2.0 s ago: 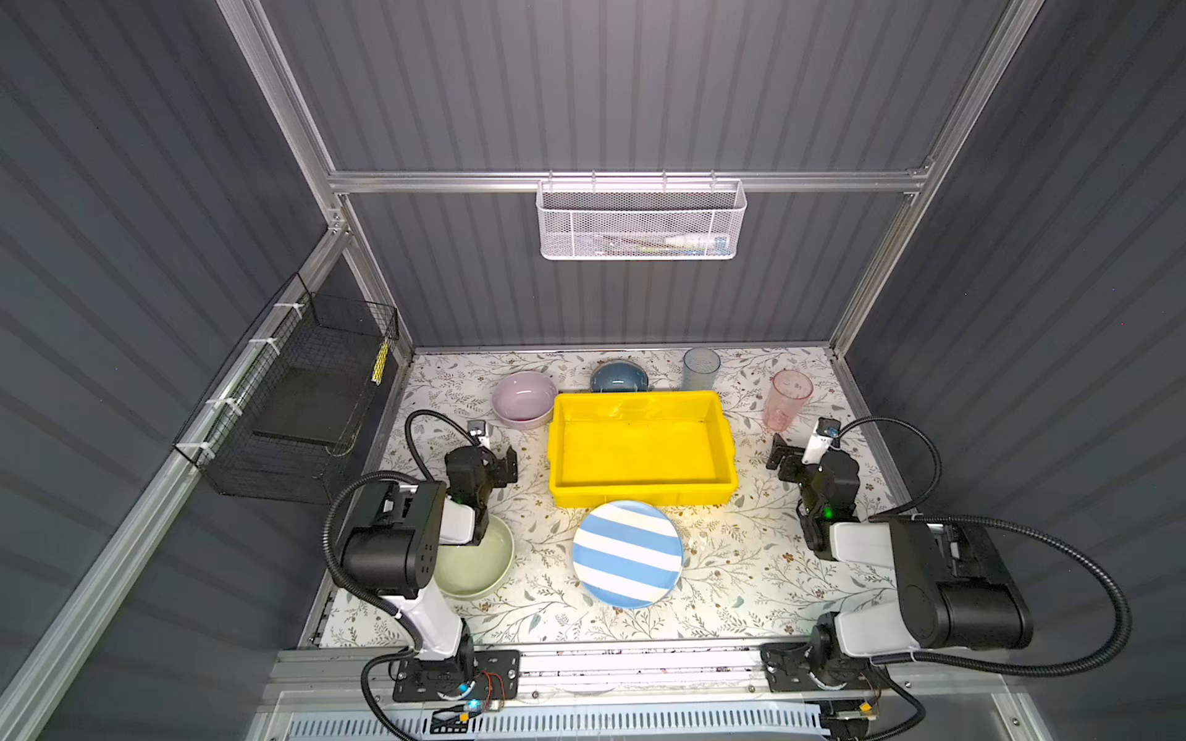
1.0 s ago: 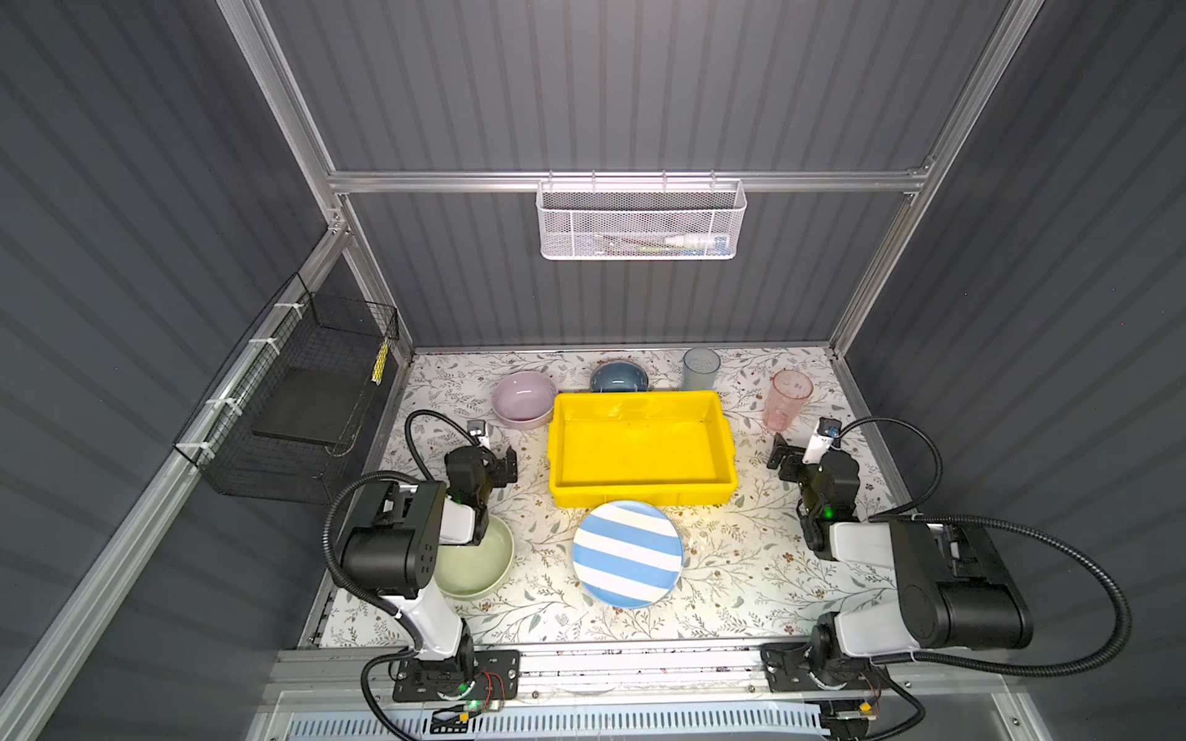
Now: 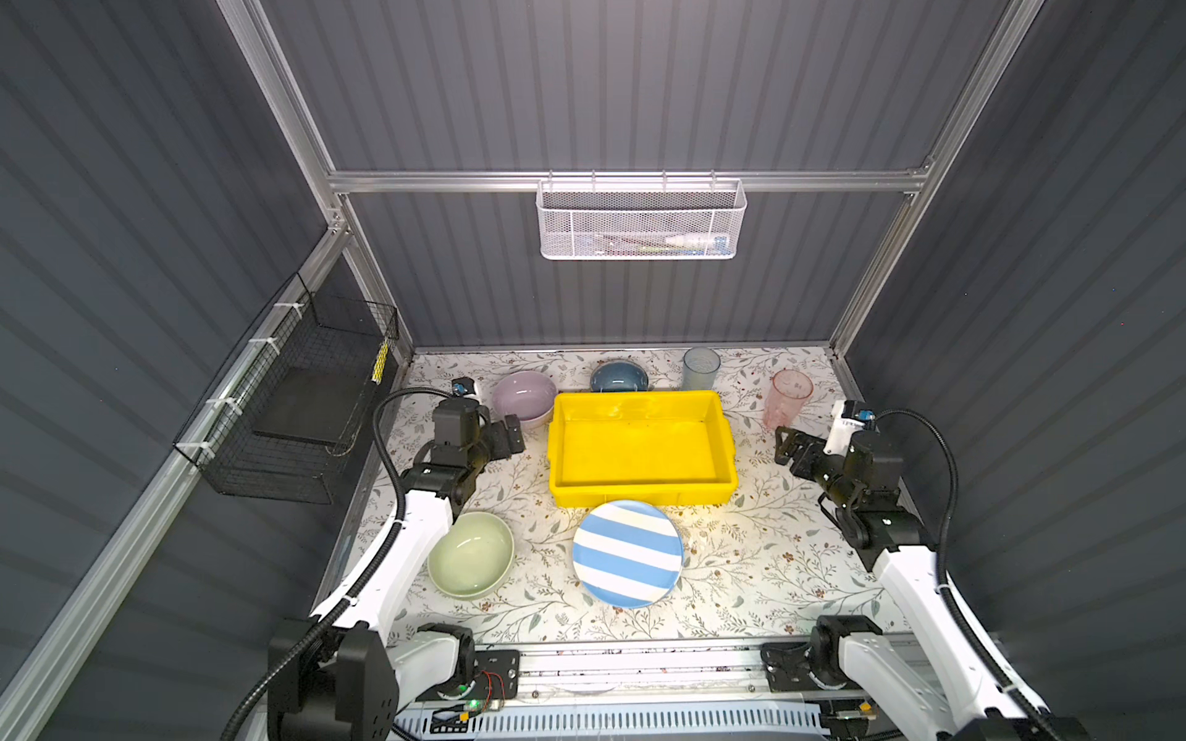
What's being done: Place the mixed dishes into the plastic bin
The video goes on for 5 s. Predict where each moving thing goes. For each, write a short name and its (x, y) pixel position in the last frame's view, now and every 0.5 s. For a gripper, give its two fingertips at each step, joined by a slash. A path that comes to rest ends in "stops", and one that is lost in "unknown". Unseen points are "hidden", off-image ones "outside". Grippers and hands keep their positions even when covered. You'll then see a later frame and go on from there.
blue and white striped plate: (626, 554) (626, 554) (626, 554) (626, 554) (626, 554) (626, 554) (626, 553) (630, 553) (634, 556) (637, 551) (637, 531)
left gripper: (517, 419)/(523, 448) (535, 470)/(532, 494) (550, 510)/(543, 528) (570, 528)/(566, 545) (578, 532)/(574, 548) (579, 530)/(576, 548) (579, 529)/(576, 547) (584, 529)/(580, 548) (586, 535)/(582, 555) (571, 512)/(567, 533) (554, 479)/(551, 499)
right gripper: (778, 430)/(776, 459) (730, 476)/(745, 505) (696, 513)/(717, 538) (678, 531)/(698, 551) (670, 536)/(688, 555) (665, 538)/(682, 554) (665, 539)/(680, 554) (665, 543)/(679, 557) (667, 546)/(678, 558) (670, 537)/(678, 547) (669, 514)/(675, 523)

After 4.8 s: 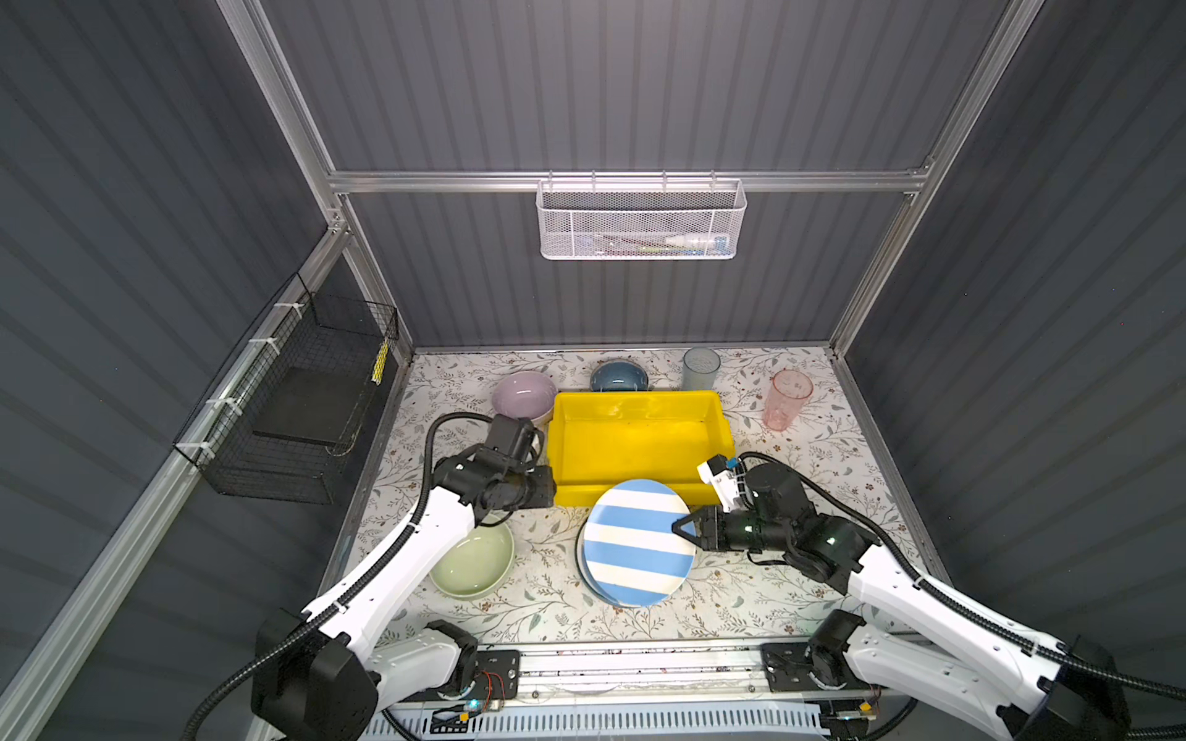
blue and white striped plate: (639, 543) (632, 509) (625, 475) (617, 441) (610, 445) (605, 449) stops
left gripper: (554, 482)/(550, 502) (554, 473)/(552, 492) (554, 464)/(553, 482) (554, 456)/(554, 472) (554, 457)/(554, 472) (554, 458)/(554, 473) (556, 460)/(554, 475) (555, 461)/(552, 476) (554, 463)/(550, 478) (573, 503)/(563, 517) (589, 531)/(579, 547)
right gripper: (673, 524)/(678, 534) (663, 492)/(668, 501) (653, 460)/(659, 468) (643, 428)/(649, 435) (633, 430)/(638, 437) (625, 431)/(630, 439) (625, 430)/(633, 442) (630, 434)/(636, 446) (634, 437)/(639, 450) (662, 454)/(676, 474) (686, 514)/(702, 537)

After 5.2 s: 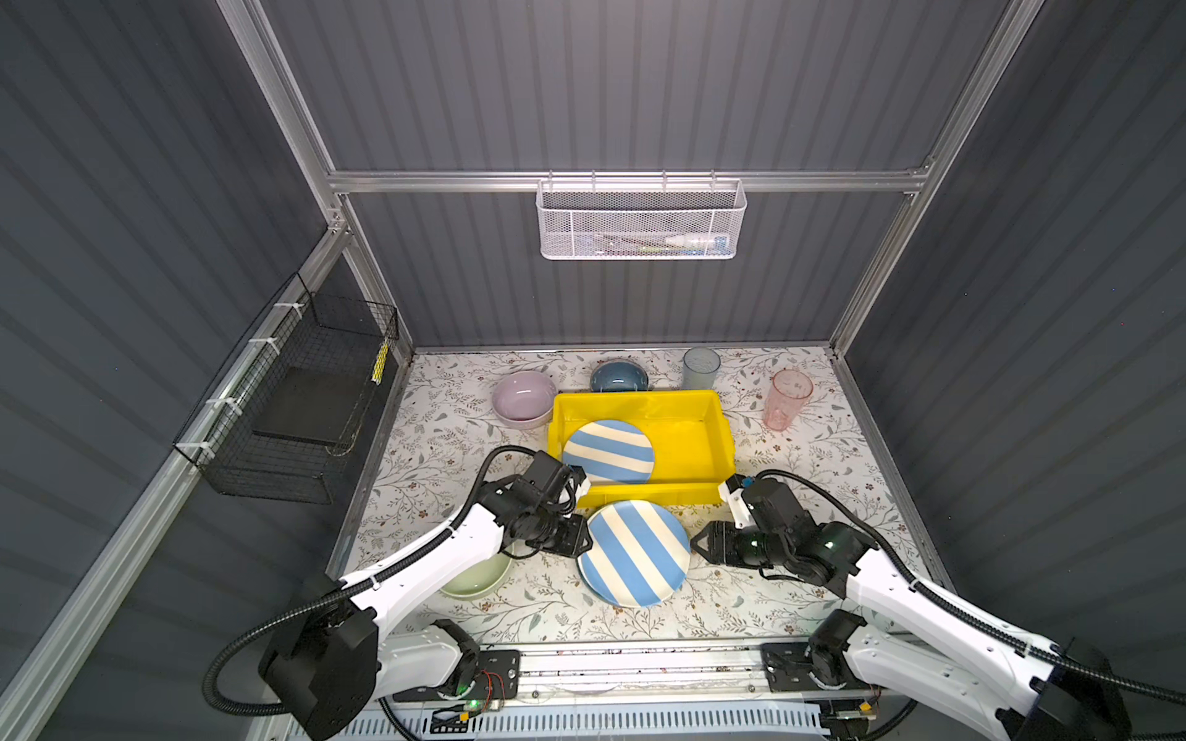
blue and white striped plate: (634, 552) (635, 552) (639, 552) (643, 551) (654, 550) (664, 529) (655, 475) (639, 431) (615, 440) (610, 447) (609, 451)
left gripper: (593, 537)/(584, 554) (596, 539)/(588, 557) (602, 538)/(595, 556) (610, 536)/(602, 555) (611, 523)/(604, 542) (588, 488)/(584, 507) (565, 465)/(563, 485) stops
right gripper: (691, 539)/(708, 561) (678, 539)/(695, 560) (676, 539)/(690, 557) (678, 538)/(689, 552) (689, 538)/(697, 548) (699, 515)/(705, 525) (688, 462)/(693, 471) (669, 418)/(675, 427) (643, 425)/(649, 433) (634, 434)/(640, 440) (637, 442)/(642, 449)

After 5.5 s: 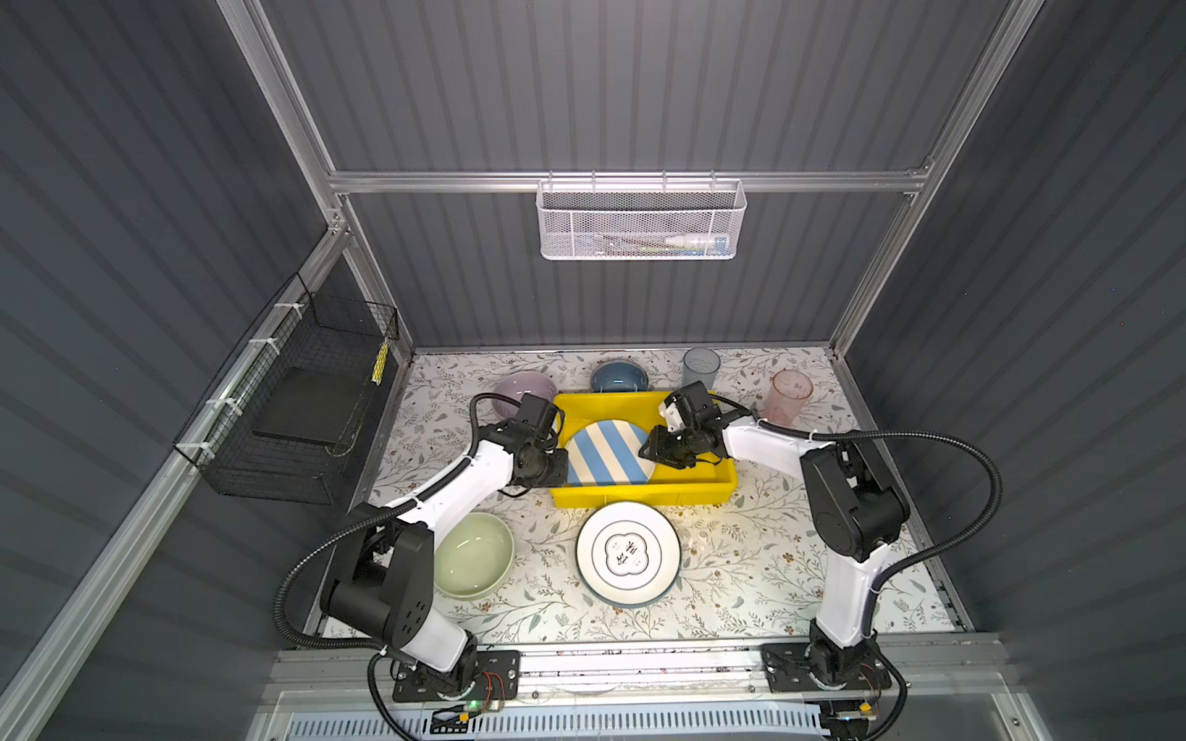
left gripper: (567, 465)/(565, 484) (567, 463)/(565, 482) (563, 459)/(561, 480) (568, 484)/(563, 503) (573, 508)/(565, 526) (579, 529)/(572, 547) (583, 537)/(577, 556) stops
right gripper: (639, 450)/(645, 458) (634, 446)/(637, 459) (647, 433)/(650, 454) (663, 465)/(676, 486) (680, 496)/(702, 519) (681, 526)/(702, 548) (678, 538)/(698, 559) (673, 539)/(691, 558) stops

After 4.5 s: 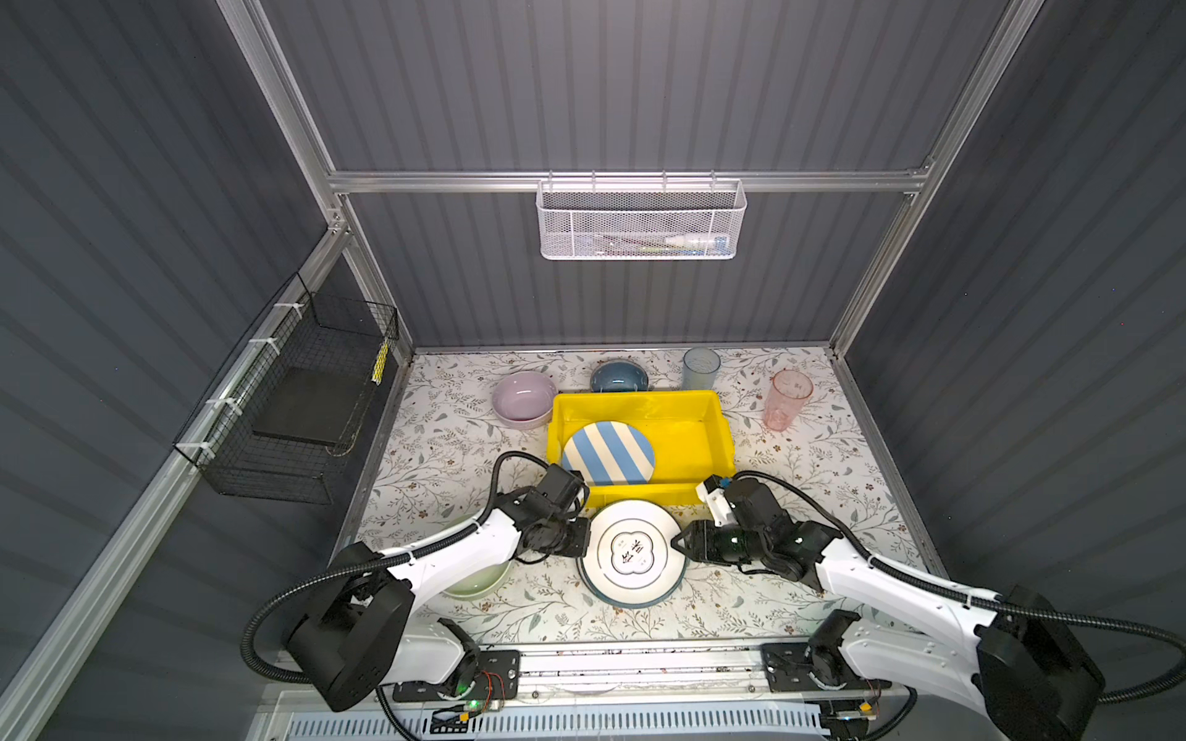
white plate with dark motif: (634, 550) (634, 552) (634, 550) (635, 553) (637, 555) (644, 550) (654, 524) (661, 459) (649, 431) (626, 432) (614, 442)
left gripper: (589, 535)/(586, 554) (589, 535)/(586, 554) (591, 535)/(587, 554) (589, 531)/(586, 551) (588, 527)/(584, 547) (583, 507)/(580, 527) (571, 471)/(569, 491) (569, 466)/(567, 486) stops
right gripper: (671, 539)/(688, 558) (671, 543)/(686, 558) (665, 539)/(676, 552) (669, 541)/(679, 552) (674, 542)/(681, 552) (683, 539)/(690, 546) (693, 511)/(700, 521) (702, 452)/(708, 462) (686, 424)/(692, 433) (661, 423)/(667, 432) (647, 433)/(653, 441)

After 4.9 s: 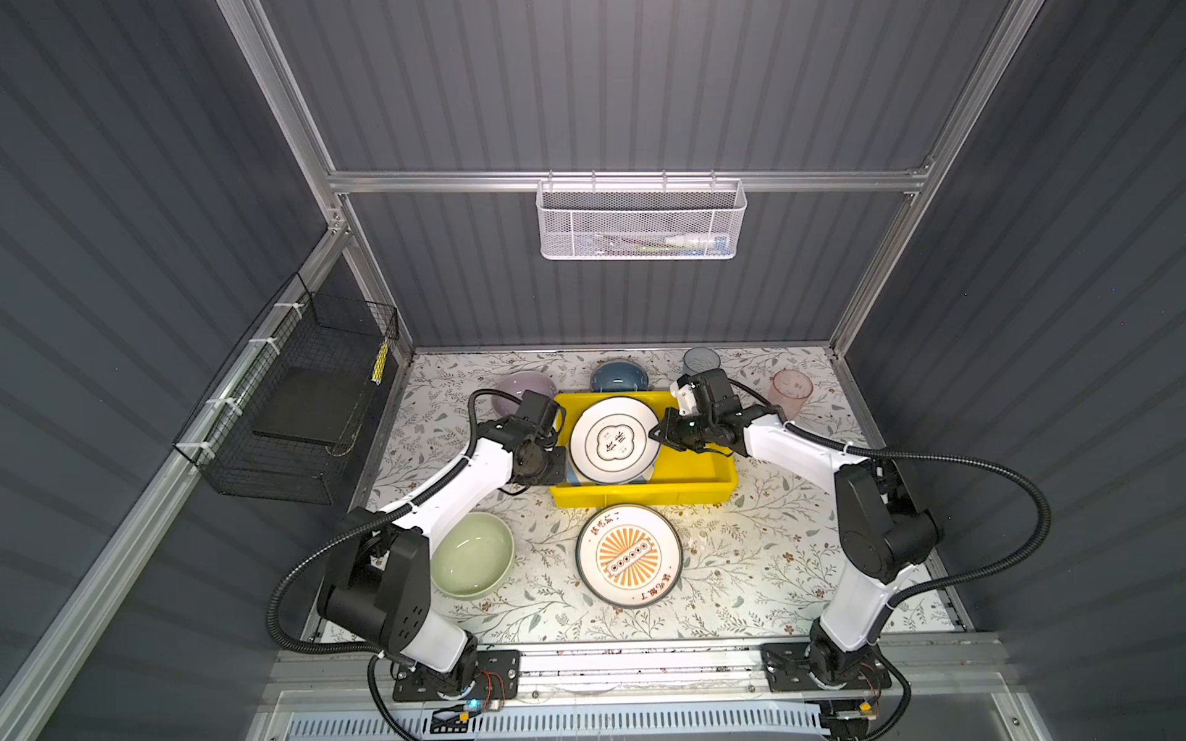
left gripper: (565, 463)/(563, 482) (565, 463)/(563, 482) (565, 463)/(563, 482) (564, 460)/(562, 479) (563, 459)/(560, 479) (564, 470)/(559, 490) (579, 502)/(572, 520) (591, 534)/(583, 553) (588, 542)/(582, 562) (592, 542)/(587, 563) (597, 540)/(592, 560)
right gripper: (649, 432)/(654, 439) (641, 439)/(647, 446) (636, 443)/(641, 450) (636, 442)/(641, 452) (639, 434)/(647, 449) (657, 450)/(672, 470) (682, 507)/(700, 529) (690, 540)/(708, 562) (683, 545)/(701, 567) (677, 545)/(694, 565) (673, 543)/(690, 564)

